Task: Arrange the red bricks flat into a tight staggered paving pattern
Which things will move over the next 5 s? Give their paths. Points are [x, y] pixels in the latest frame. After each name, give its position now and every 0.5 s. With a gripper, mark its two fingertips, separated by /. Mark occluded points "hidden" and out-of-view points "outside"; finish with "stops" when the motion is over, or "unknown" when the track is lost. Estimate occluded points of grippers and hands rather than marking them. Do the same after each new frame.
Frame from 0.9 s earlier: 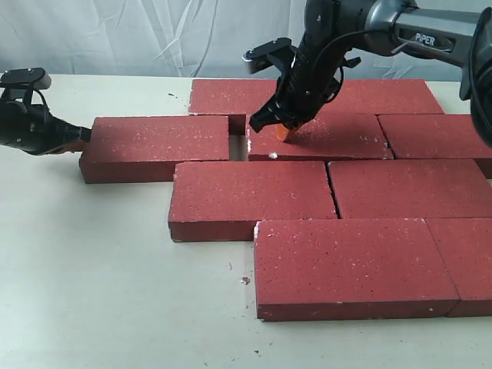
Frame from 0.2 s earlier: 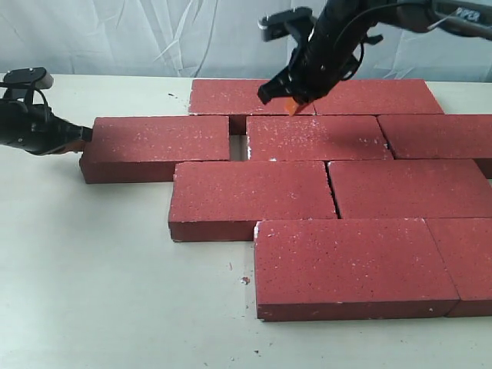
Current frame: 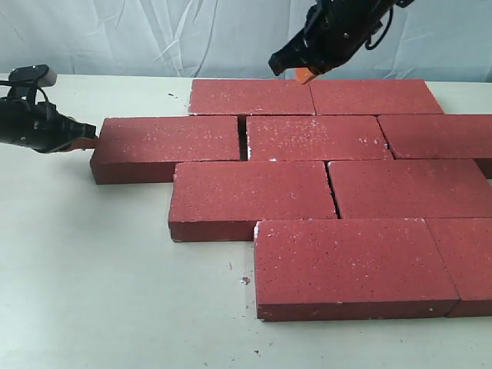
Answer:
red brick: [165, 148] [172, 148] stops
robot's left gripper: [93, 144]/[93, 144] [105, 142]/[105, 142] [94, 141]/[95, 141] [83, 134]/[83, 134] [83, 78]/[83, 78] outside outside outside outside outside outside
robot's right gripper: [300, 80]/[300, 80] [334, 101]/[334, 101] [334, 89]/[334, 89] [334, 91]/[334, 91] [334, 72]/[335, 72] [450, 76]/[450, 76] outside outside outside outside outside

